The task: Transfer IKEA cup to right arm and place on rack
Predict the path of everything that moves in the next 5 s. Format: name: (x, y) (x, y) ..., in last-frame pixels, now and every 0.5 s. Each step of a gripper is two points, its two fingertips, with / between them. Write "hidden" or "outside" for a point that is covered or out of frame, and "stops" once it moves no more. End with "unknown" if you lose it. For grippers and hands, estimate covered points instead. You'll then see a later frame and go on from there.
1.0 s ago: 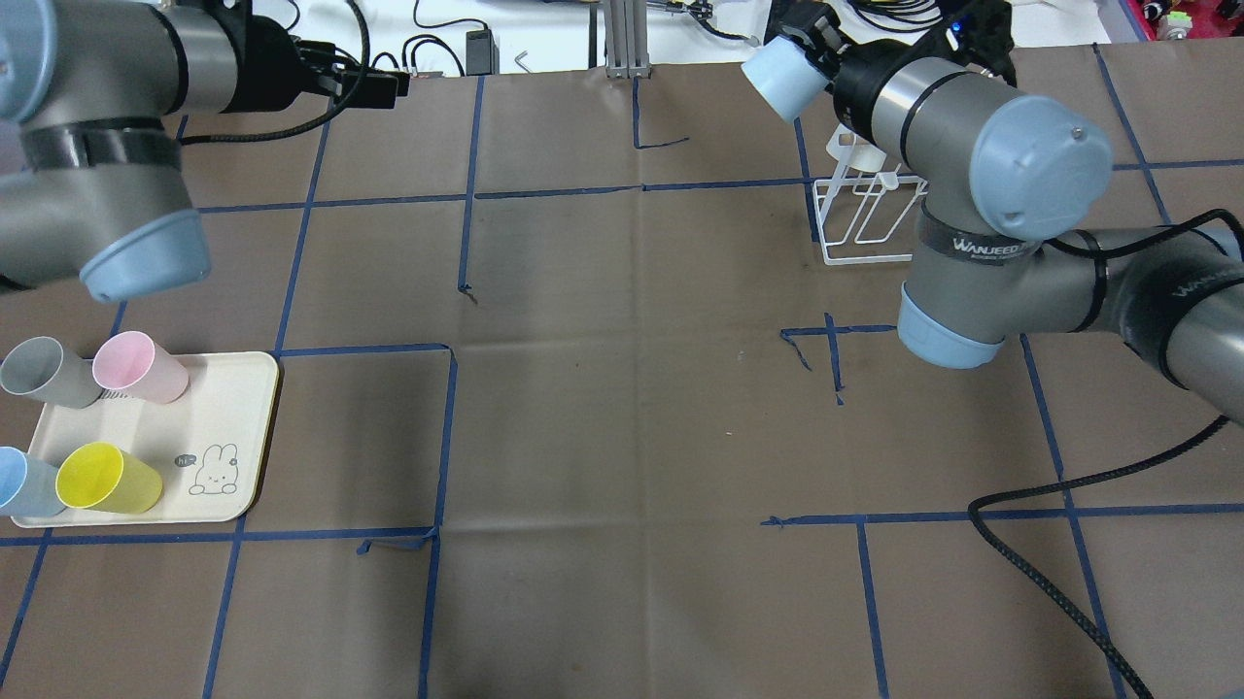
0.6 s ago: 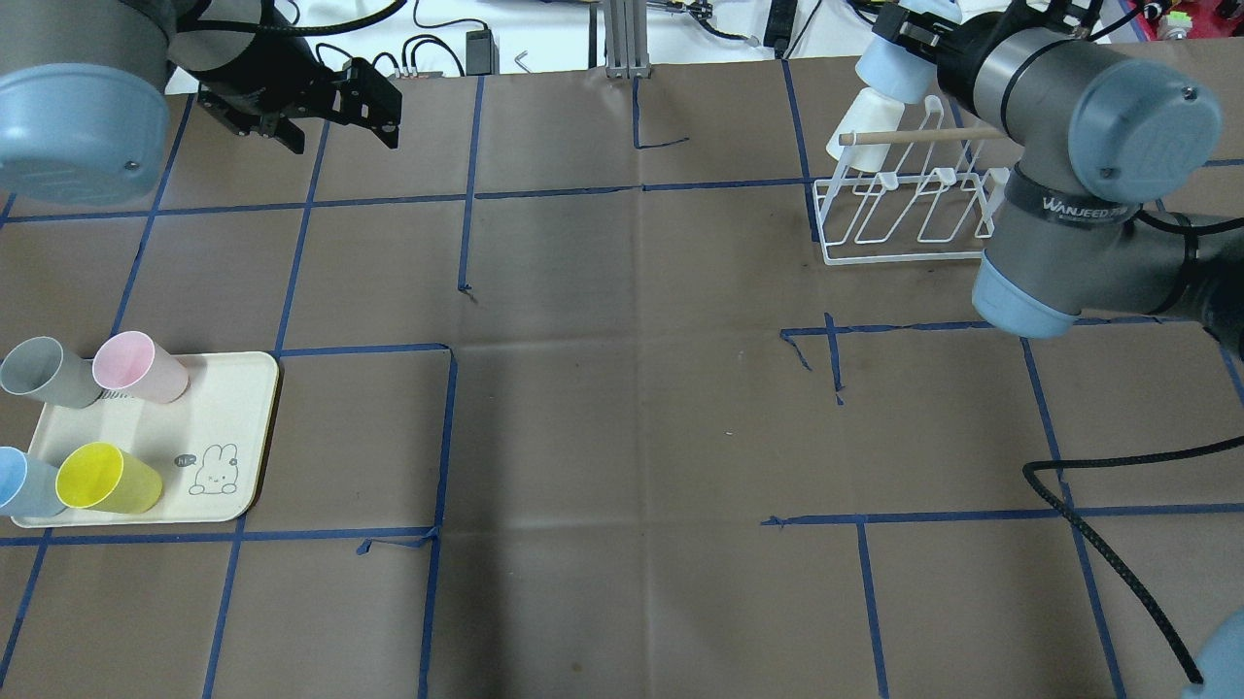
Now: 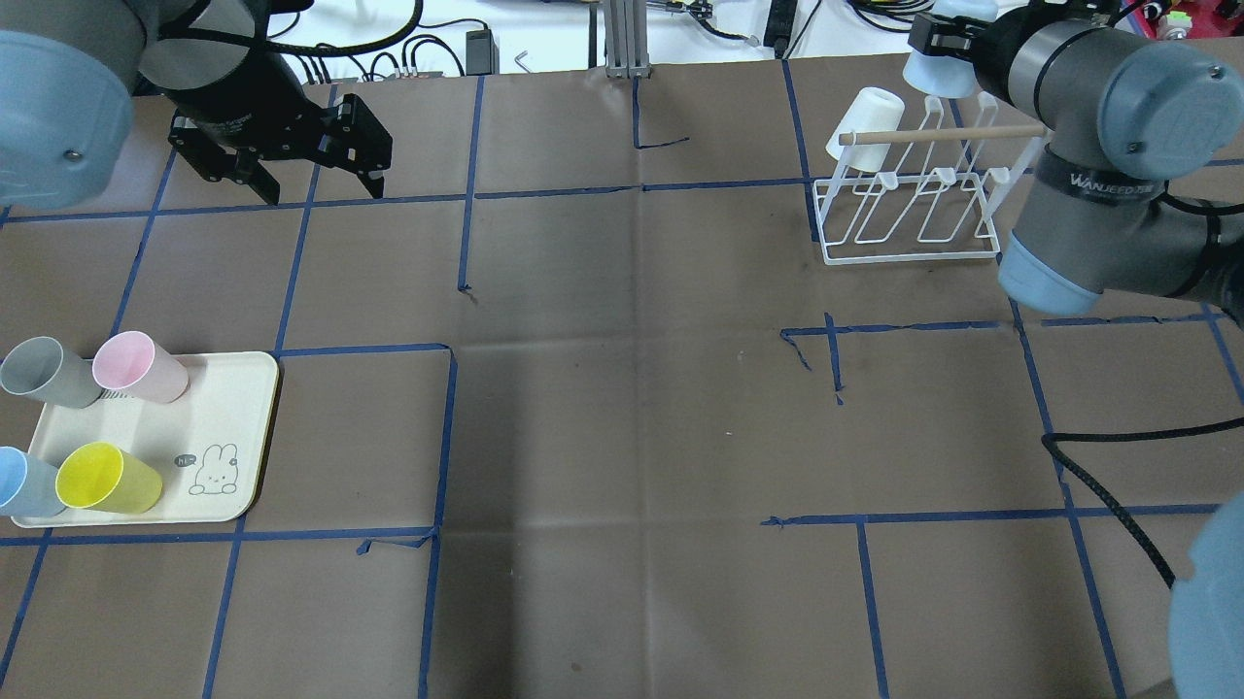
light blue cup: (945, 54) (1012, 42) (1011, 37) (1004, 55) (997, 71) (988, 91) (968, 128) stops
robot's right gripper: (946, 22)/(1003, 26) (998, 9)/(1057, 6) (994, 10)/(1051, 6) (981, 40)/(1037, 36) (974, 56)/(1029, 53) (968, 70)/(1022, 68) (966, 59)/(1041, 57) (976, 33)/(1055, 31) (934, 42)/(1011, 41) (861, 94)/(936, 95) (818, 149)/(898, 155)

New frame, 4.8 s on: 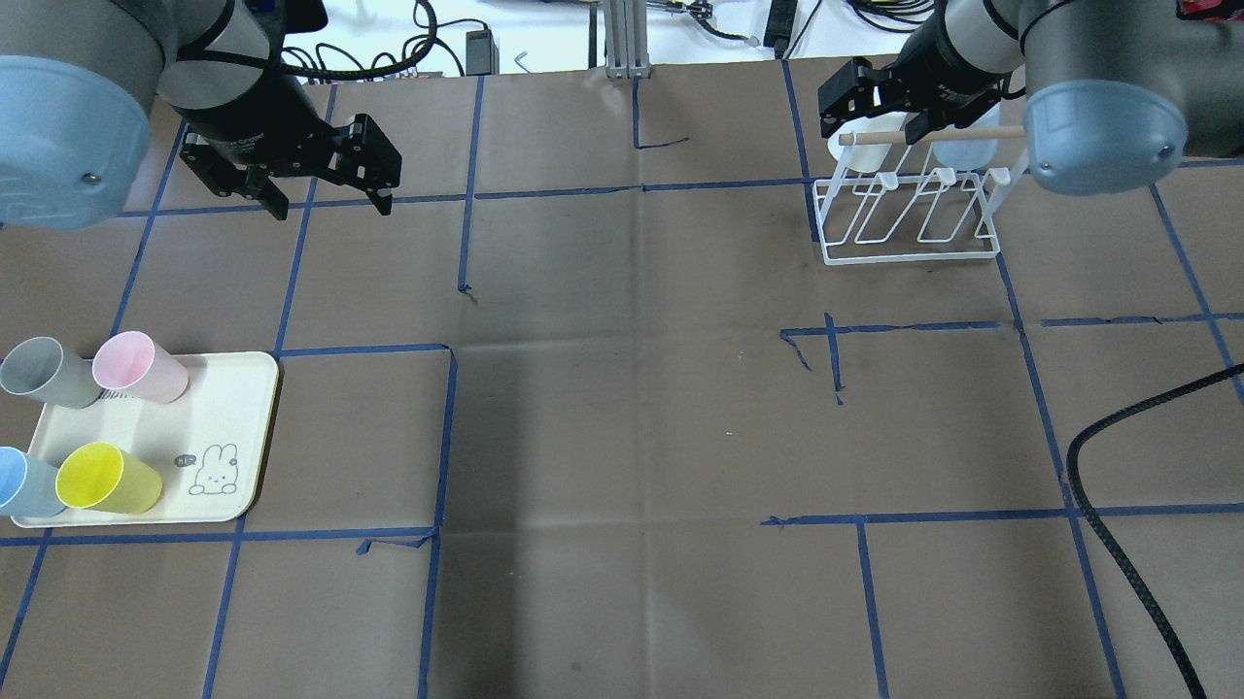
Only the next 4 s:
robot's right gripper: (827, 131)/(904, 138) (812, 190)/(903, 192) (816, 245)/(914, 250) (828, 267)/(928, 272) (834, 239)/(936, 243) stops

